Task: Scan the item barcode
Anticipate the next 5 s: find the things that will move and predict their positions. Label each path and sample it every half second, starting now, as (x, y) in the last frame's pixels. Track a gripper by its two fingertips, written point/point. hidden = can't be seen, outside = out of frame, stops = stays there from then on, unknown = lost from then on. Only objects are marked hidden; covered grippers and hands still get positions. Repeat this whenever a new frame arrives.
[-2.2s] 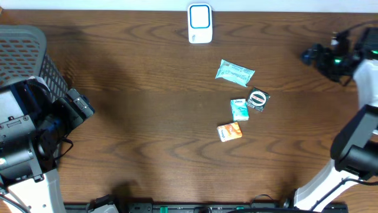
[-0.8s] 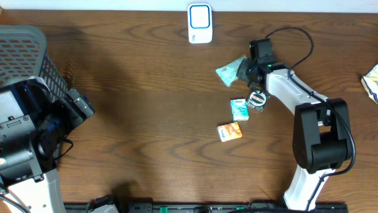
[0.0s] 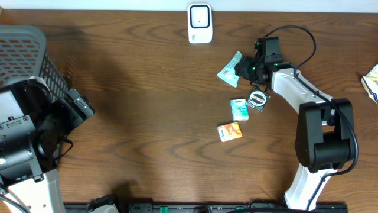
mint green wipes packet: (233, 69) (232, 70) (230, 68) (221, 59) (213, 50) (215, 47) (225, 57) (223, 70) (222, 75) stops
robot's right gripper: (237, 67)/(249, 72) (235, 65)/(246, 71) (233, 71)/(233, 71) (218, 53)/(218, 53) (208, 43)/(208, 43) (214, 43)/(214, 43) (235, 55)/(235, 55) (207, 75)/(211, 72) (195, 82)/(205, 74) (212, 63)/(228, 59) (227, 63)/(239, 62)

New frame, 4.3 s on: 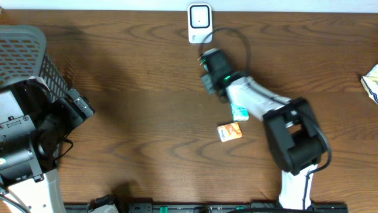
robot's right gripper: (208, 77)/(223, 71) (230, 53)/(245, 52) (222, 71)/(226, 70) (228, 60)/(228, 60) (219, 63)/(229, 59) (227, 72)/(236, 70) (225, 73)/(225, 73) (207, 75)/(207, 75) (219, 70)/(229, 66) (217, 71)/(227, 70) (216, 69)/(216, 69)

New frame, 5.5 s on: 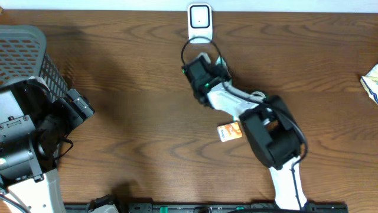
mint green wipes packet: (216, 70) (206, 83) (206, 83) (206, 82) (204, 78) (202, 75) (201, 70) (201, 51) (205, 21) (207, 6) (211, 6)
robot's right gripper: (224, 72)/(224, 72) (187, 92)/(199, 82) (204, 71)/(218, 66) (199, 84)/(211, 78) (200, 62)/(200, 62) (194, 58)/(208, 51) (200, 72)/(200, 72) (199, 33)/(199, 33) (200, 14)/(201, 14) outside (208, 8)/(209, 8)

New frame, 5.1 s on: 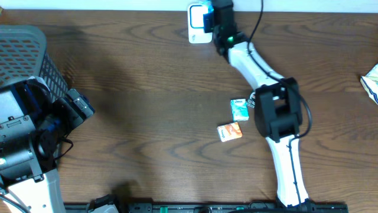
mint green wipes packet: (211, 7) hidden hidden (349, 63) stops
dark green box with white round label: (258, 99) (258, 99) (258, 99) (258, 99) (258, 99) (258, 100) (257, 100) (258, 100) (266, 108) stops
robot's right gripper: (217, 8)/(218, 8) (317, 31)/(318, 31) (323, 61)/(341, 68) (284, 63)/(295, 68) (260, 79)/(270, 84) (256, 97)/(263, 98) (252, 99)/(252, 99) (248, 99)/(248, 99) (268, 103)/(268, 103) (268, 119)/(268, 119) (276, 121)/(276, 121)

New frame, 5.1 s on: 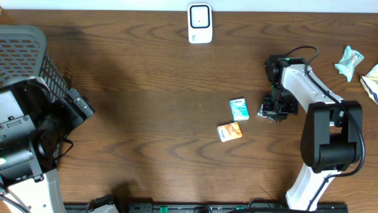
dark green box with white round label: (268, 109) (266, 107) (252, 93) (239, 80) (239, 80) (239, 80) (241, 80) (249, 79) (245, 77) (238, 76) (237, 75)
teal tissue pack: (239, 110) (239, 110) (239, 110) (243, 117) (250, 128) (253, 132) stops
robot's right gripper: (280, 121)/(280, 121) (283, 122)/(283, 122) (249, 103)/(249, 103) (232, 93)/(232, 93) (251, 118)/(251, 118) (238, 74)/(260, 78) (240, 75)/(254, 78) (248, 78)/(248, 78) (254, 84)/(256, 84) (247, 77)/(247, 77) (248, 71)/(248, 71)

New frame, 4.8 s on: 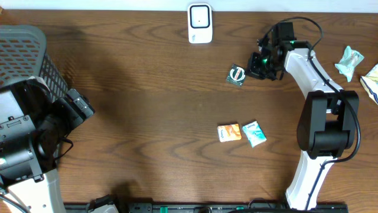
dark green box with white round label: (237, 75) (237, 75) (245, 77) (239, 76) (234, 75) (234, 75) (234, 75) (234, 75) (234, 75) (234, 75) hidden
orange tissue pack: (229, 133) (229, 133) (229, 133) (229, 133) (229, 133) (229, 133) (229, 133) (229, 133) (226, 128) (210, 111) (206, 107)
robot's right gripper: (246, 72)/(246, 72) (243, 75)/(243, 75) (250, 84)/(250, 84) (250, 85)/(250, 85) (243, 67)/(245, 68) (230, 66)/(252, 69) (223, 81)/(245, 85) (230, 122)/(231, 122) (232, 143)/(234, 142) (199, 114)/(200, 113) (205, 98)/(222, 93)

